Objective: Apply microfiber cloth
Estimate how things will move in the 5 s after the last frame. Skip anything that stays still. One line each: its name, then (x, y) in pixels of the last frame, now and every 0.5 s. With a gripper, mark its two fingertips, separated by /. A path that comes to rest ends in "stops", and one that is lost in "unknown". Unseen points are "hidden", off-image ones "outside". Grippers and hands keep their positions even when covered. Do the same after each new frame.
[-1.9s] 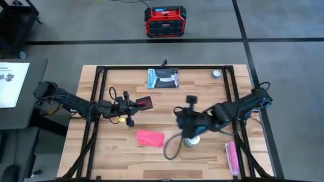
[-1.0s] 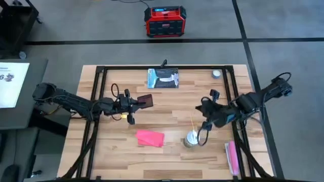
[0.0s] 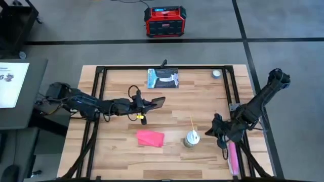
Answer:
black smartphone: (158, 103) (158, 101) (158, 100) (158, 100) (158, 100) (158, 100) (159, 100) (158, 99) (155, 96) (153, 95) (152, 96)
spray can with straw: (191, 139) (189, 140) (184, 141) (179, 142) (176, 142) (171, 142) (167, 141) stops
left gripper: (157, 104)/(156, 106) (158, 103)/(157, 105) (158, 102)/(157, 104) (158, 102)/(157, 104) (158, 102)/(157, 104) (158, 102)/(157, 104) (159, 102)/(158, 104) (158, 99)/(157, 101) (155, 94)/(155, 97) (151, 93)/(152, 95) (149, 95)/(150, 97)
right gripper: (205, 133)/(205, 134) (198, 136)/(199, 137) (191, 138)/(192, 140) (186, 141)/(187, 142) (183, 143)/(184, 144) (177, 143)/(178, 144) (173, 141)/(174, 142) (173, 131)/(174, 133) (175, 120)/(175, 121) (173, 111)/(174, 113) (169, 106)/(171, 108)

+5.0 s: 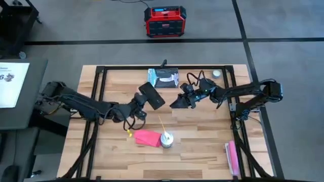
black smartphone: (152, 96) (154, 100) (155, 105) (155, 105) (155, 105) (155, 105) (154, 105) (154, 104) (153, 103) (155, 106) (154, 108)
left gripper: (149, 95)/(150, 97) (151, 100)/(152, 102) (152, 105)/(153, 107) (152, 105)/(153, 107) (152, 105)/(153, 107) (152, 105)/(153, 107) (152, 104)/(153, 106) (151, 102)/(153, 105) (150, 100)/(152, 105) (150, 102)/(153, 107) (148, 105)/(151, 110)
right gripper: (169, 106)/(171, 108) (166, 107)/(168, 108) (160, 112)/(162, 112) (158, 112)/(160, 113) (157, 112)/(159, 113) (155, 112)/(157, 113) (154, 111)/(156, 113) (154, 110)/(155, 112) (154, 110)/(155, 111) (156, 113)/(158, 114) (157, 115)/(159, 116)

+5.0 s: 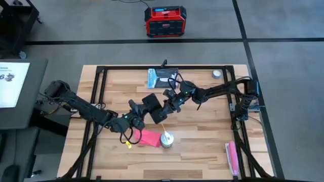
black smartphone: (154, 108) (154, 107) (154, 104) (154, 102) (154, 99) (156, 91) (157, 87) stops
left gripper: (148, 105)/(151, 110) (147, 104)/(150, 108) (150, 99)/(152, 103) (148, 98)/(151, 102) (146, 98)/(148, 102) (146, 93)/(149, 98) (154, 100)/(156, 105) (154, 114)/(156, 119) (156, 121)/(158, 126) (159, 127)/(159, 131) (161, 132)/(160, 135)
right gripper: (157, 115)/(159, 116) (157, 112)/(158, 113) (157, 109)/(159, 110) (157, 108)/(158, 109) (158, 104)/(159, 105) (159, 96)/(160, 97) (159, 92)/(160, 93) (157, 89)/(158, 90) stops

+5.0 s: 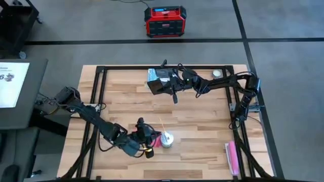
black smartphone: (156, 86) (156, 87) (156, 87) (159, 89) (164, 90) (167, 91) (166, 91) (166, 91) (165, 92) (165, 94) (165, 95)
left gripper: (161, 132)/(160, 135) (163, 131)/(162, 135) (164, 131)/(163, 135) (165, 129)/(163, 133) (165, 126)/(164, 129) (165, 125)/(164, 128) (166, 127)/(165, 130) (167, 128)/(165, 133) stops
right gripper: (157, 90)/(158, 92) (157, 90)/(158, 92) (157, 91)/(158, 92) (160, 92)/(161, 93) (164, 94)/(165, 95) (167, 94)/(168, 96) (166, 94)/(167, 96) (166, 94)/(167, 95) (165, 95)/(166, 97) (165, 97)/(166, 99) (165, 98)/(166, 100)

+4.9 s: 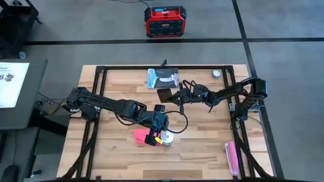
black smartphone: (165, 96) (165, 95) (168, 95) (169, 97) (176, 93) (177, 95) (180, 96) (181, 95) (182, 96) stops
right gripper: (165, 99)/(166, 100) (165, 98)/(166, 100) (168, 98)/(169, 100) (169, 99)/(170, 101) (175, 97)/(176, 98) (177, 99)/(178, 100) (180, 99)/(180, 101) (181, 98)/(181, 100) (181, 99)/(182, 101) stops

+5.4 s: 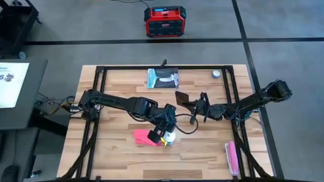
black smartphone: (182, 99) (182, 99) (182, 99) (183, 99) (187, 100) (194, 102) (196, 103) stops
right gripper: (182, 103)/(182, 104) (182, 103)/(182, 104) (182, 103)/(182, 104) (182, 103)/(183, 104) (186, 104)/(187, 105) (192, 105)/(192, 107) stops

